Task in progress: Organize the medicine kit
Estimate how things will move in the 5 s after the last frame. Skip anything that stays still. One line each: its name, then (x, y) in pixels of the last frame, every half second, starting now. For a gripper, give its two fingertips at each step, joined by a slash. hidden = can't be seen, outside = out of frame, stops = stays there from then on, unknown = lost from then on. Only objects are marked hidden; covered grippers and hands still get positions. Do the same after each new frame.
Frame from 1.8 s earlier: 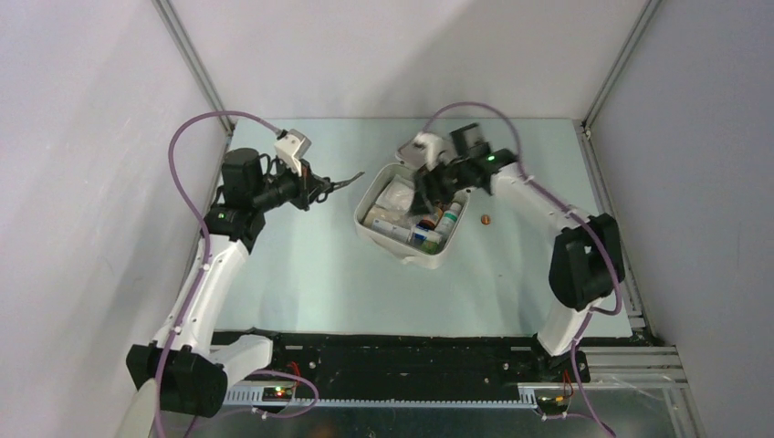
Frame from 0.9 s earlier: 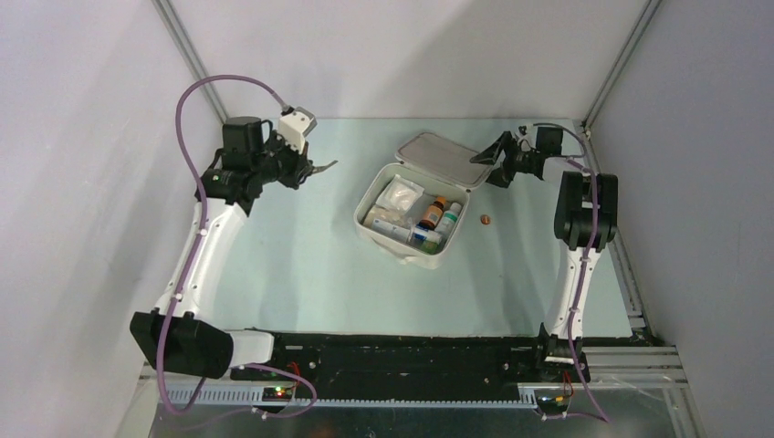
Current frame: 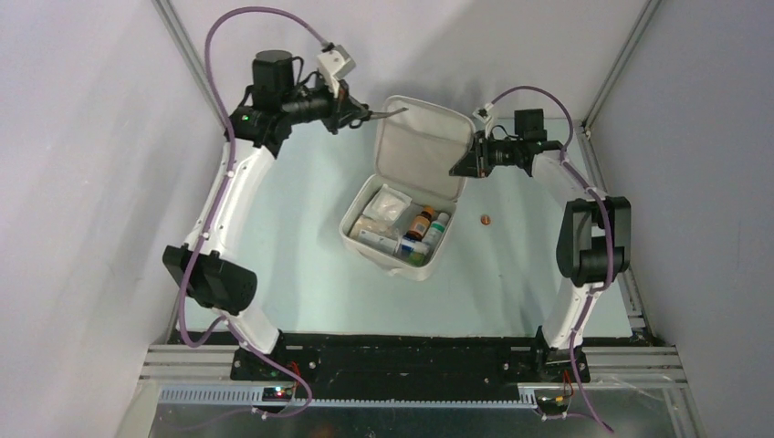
white zippered medicine case: (408, 189) (401, 207) (399, 213) (399, 215) (399, 217) (399, 215) (399, 212) (399, 213) (399, 215) (399, 214) (397, 203)
black-handled scissors: (371, 116) (387, 138) (387, 152) (383, 163) (385, 170) (402, 176) hidden hidden hidden hidden hidden
robot's left gripper: (366, 110)/(366, 110) (384, 141)/(384, 141) (364, 138)/(364, 138) (360, 167)/(360, 167) (365, 164)/(365, 164) (377, 169)/(377, 170) (390, 162)/(384, 186) (380, 134)/(377, 167) (381, 138)/(382, 166) (383, 158)/(383, 158) (377, 153)/(377, 153)
robot's right gripper: (450, 173)/(451, 172) (443, 196)/(443, 194) (442, 199)/(443, 197) (441, 201)/(442, 199) (440, 203)/(441, 200) (440, 201)/(441, 198) (440, 199)/(440, 196) (442, 199)/(443, 197) (442, 199)/(443, 197) (447, 195)/(450, 184) (486, 215)/(499, 195)

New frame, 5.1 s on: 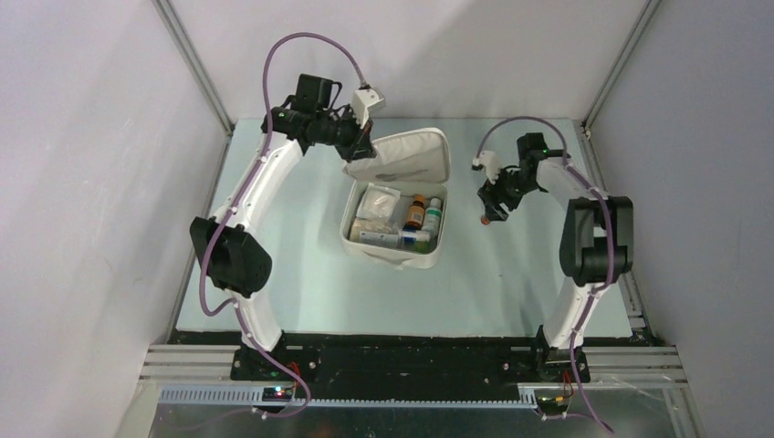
white zippered medicine case: (397, 198) (397, 197) (397, 197) (396, 193) (394, 184) stops
small round red tin: (485, 219) (483, 220) (475, 225) (475, 225) (474, 225) (473, 225) (467, 215) (424, 161) (381, 141) (377, 152) (375, 160)
robot's right gripper: (486, 219)/(495, 203) (488, 222)/(493, 211) (483, 224)/(488, 212) (473, 227)/(479, 216) (470, 226)/(476, 216) (472, 229)/(476, 221) (470, 224)/(473, 219) (420, 158)/(424, 152) (377, 141)/(381, 134) (372, 151)/(376, 145) (373, 165)/(379, 155)

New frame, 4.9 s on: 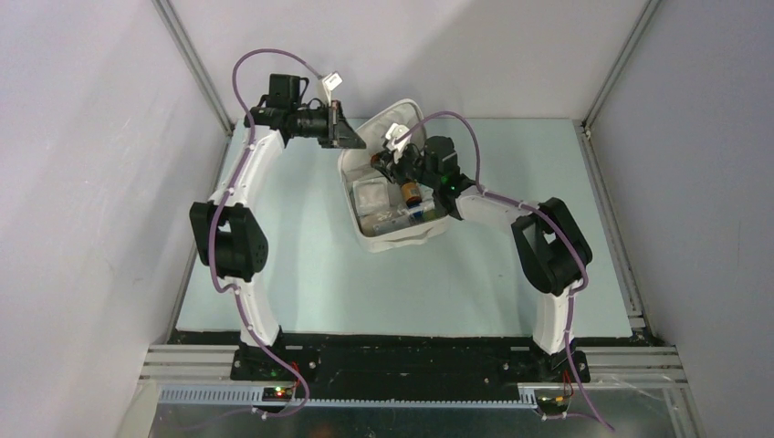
white zippered medicine case: (393, 180) (393, 180) (394, 183) (398, 195) (399, 199) (400, 202) (397, 206) (402, 216) stops
robot's left gripper: (365, 145)/(365, 145) (366, 146)/(366, 146) (368, 145)/(368, 145) (378, 166)/(388, 177) (355, 155)/(376, 172) (330, 187)/(352, 182) (349, 193)/(353, 191) (348, 187)/(349, 186) (340, 180)/(349, 175) (352, 185)/(359, 182) (360, 188)/(363, 186)
robot's right gripper: (373, 163)/(378, 155) (378, 166)/(390, 148) (435, 146)/(458, 131) (481, 153)/(505, 152) (465, 167)/(486, 166) (440, 188)/(447, 186) (440, 199)/(442, 199) (447, 207)/(450, 207) (451, 182)/(460, 179) (445, 179)/(453, 177) (441, 182)/(446, 180)

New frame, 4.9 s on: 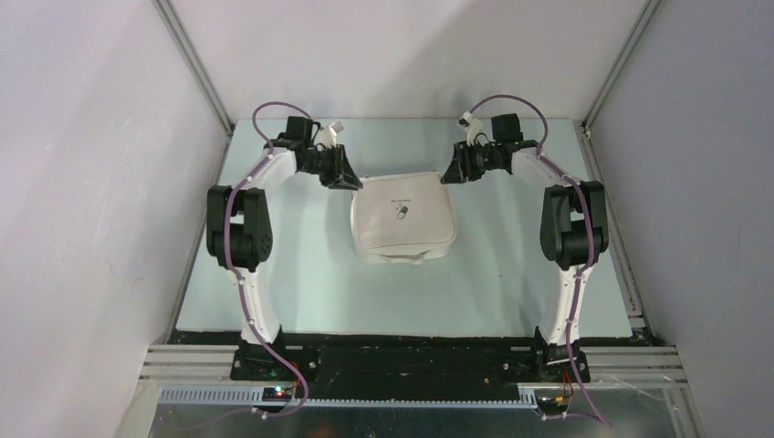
white zippered medicine case: (404, 217) (403, 217) (390, 226) (389, 226) (389, 226) (389, 225) (385, 221) stops
robot's left gripper: (359, 187)/(363, 186) (360, 188)/(366, 186) (364, 198)/(367, 197) (344, 185)/(357, 181) (326, 179)/(343, 180) (346, 198)/(354, 197) (365, 169)/(372, 169) (316, 149)/(342, 148) (328, 216)/(348, 214) (335, 212)/(353, 207) (335, 212)/(353, 208)
robot's right gripper: (441, 181)/(448, 179) (445, 177)/(445, 177) (438, 192)/(438, 196) (454, 180)/(454, 188) (442, 172)/(450, 170) (431, 196)/(437, 194) (438, 221)/(443, 220) (460, 194)/(465, 178) (449, 212)/(441, 193) (443, 218)/(438, 209) (441, 214)/(439, 211)

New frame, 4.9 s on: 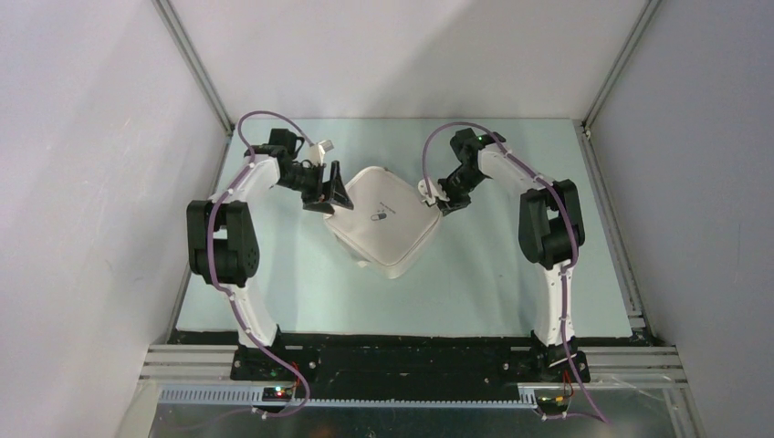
white zippered medicine case: (382, 221) (381, 223) (384, 223) (389, 222) (408, 216) (417, 214) (416, 212) (434, 196) (440, 188) stops
robot's left gripper: (335, 212)/(353, 208) (333, 208)/(351, 208) (346, 211)/(345, 246) (380, 230)/(368, 259) (387, 223)/(382, 238) (378, 208)/(379, 241) (416, 232)/(413, 257) (423, 221)/(424, 226) (424, 208)/(428, 224) (386, 154)/(407, 181) (355, 164)/(378, 162)
robot's right gripper: (441, 215)/(438, 210) (444, 220)/(442, 217) (451, 227)/(450, 224) (454, 225)/(454, 222) (470, 231)/(470, 229) (472, 246)/(473, 244) (473, 243)/(474, 241) (471, 246)/(472, 245) (442, 248)/(442, 248) (467, 200)/(482, 196) (472, 177)/(488, 180)

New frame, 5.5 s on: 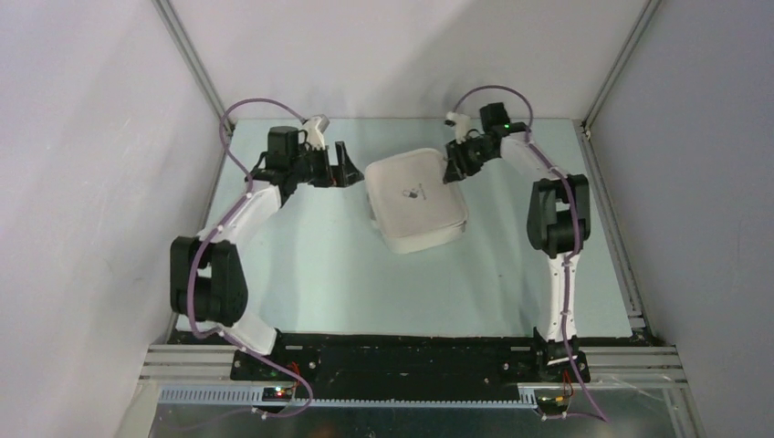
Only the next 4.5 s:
white zippered medicine case: (416, 200) (392, 230) (392, 230) (392, 230) (392, 230) (392, 229) (392, 229) (393, 225) (401, 208) (404, 201)
robot's left gripper: (339, 176)/(363, 176) (331, 194)/(346, 225) (364, 225)/(357, 260) (378, 237)/(369, 262) (379, 234)/(371, 260) (378, 234)/(371, 260) (378, 234)/(371, 259) (379, 231)/(374, 255) (387, 216)/(390, 238) (387, 206)/(394, 226)
robot's right gripper: (444, 182)/(450, 177) (401, 187)/(409, 173) (452, 188)/(461, 172) (458, 220)/(463, 201) (468, 192)/(479, 178) (463, 234)/(460, 215) (449, 229)/(448, 219) (454, 221)/(454, 221) (453, 232)/(453, 232) (449, 236)/(449, 236)

